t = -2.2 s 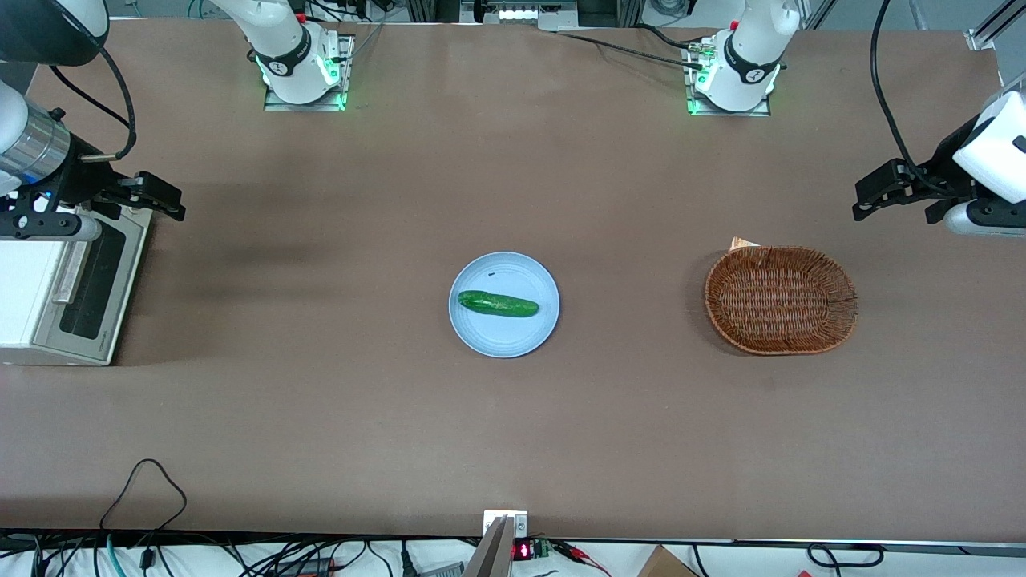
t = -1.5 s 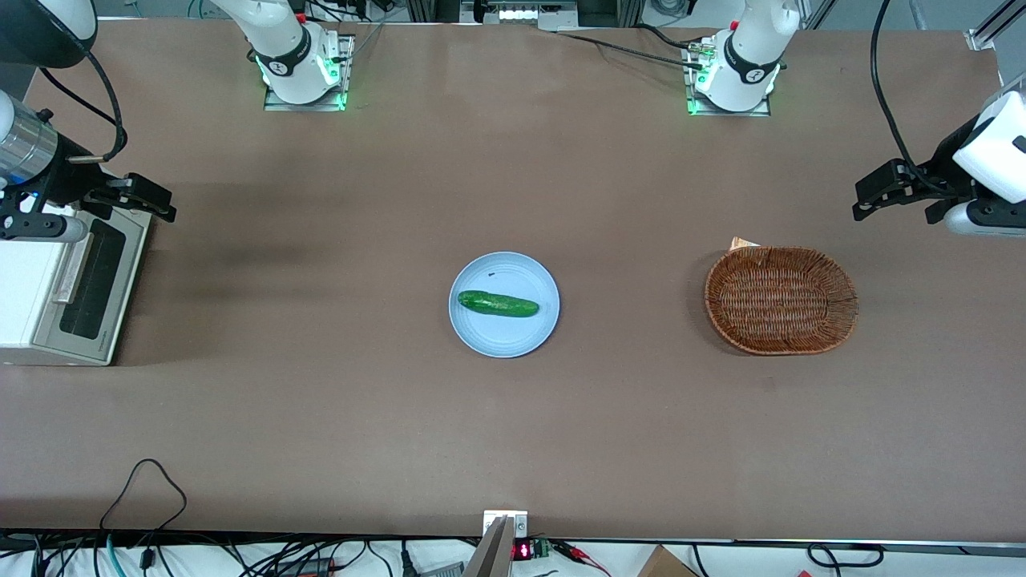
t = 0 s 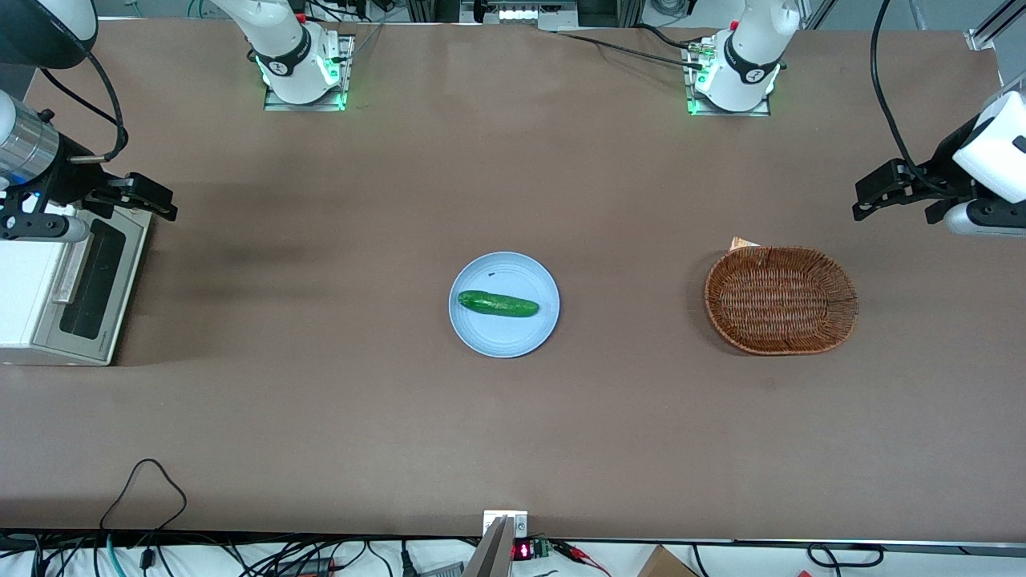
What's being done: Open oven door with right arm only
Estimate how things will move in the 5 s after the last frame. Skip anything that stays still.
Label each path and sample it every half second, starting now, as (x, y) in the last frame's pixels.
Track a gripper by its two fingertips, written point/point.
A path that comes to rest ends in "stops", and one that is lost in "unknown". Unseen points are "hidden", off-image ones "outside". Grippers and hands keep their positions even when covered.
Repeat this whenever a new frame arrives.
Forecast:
left gripper: (175, 218)/(172, 197) (168, 217)/(165, 194) (161, 216)/(158, 191) (151, 212)/(148, 190) (119, 229)/(120, 213) (82, 271)/(85, 255) (66, 278)/(69, 265) (64, 277)/(67, 264) (64, 277)/(67, 264) (65, 277)/(68, 264) (73, 277)/(76, 264)

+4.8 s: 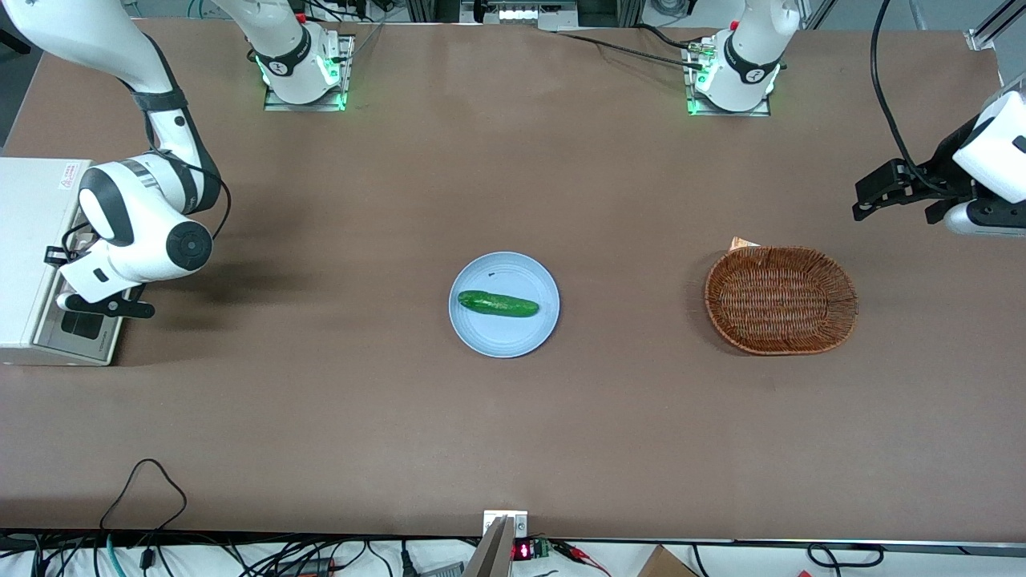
toaster oven door: (93, 280) (102, 280) (123, 280) (135, 283) (142, 285) (146, 286) (150, 288) stops
left gripper: (67, 277)/(71, 264) (83, 277)/(87, 264) (121, 280)/(124, 268) (146, 285)/(150, 272) (163, 289)/(166, 276) (174, 292)/(177, 279) (185, 296)/(188, 283) (187, 299)/(190, 285) (187, 301)/(190, 288) (186, 304)/(189, 290) (221, 300)/(222, 286)

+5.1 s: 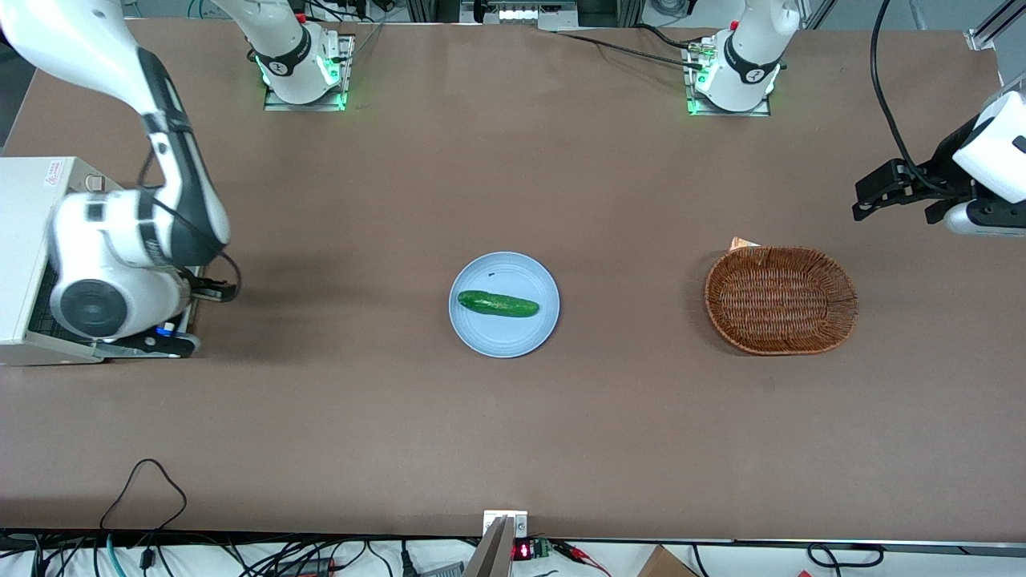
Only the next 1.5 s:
left gripper: (232, 298)/(232, 285) (204, 260)/(202, 249) (197, 249)/(197, 232) (199, 232)/(198, 210)

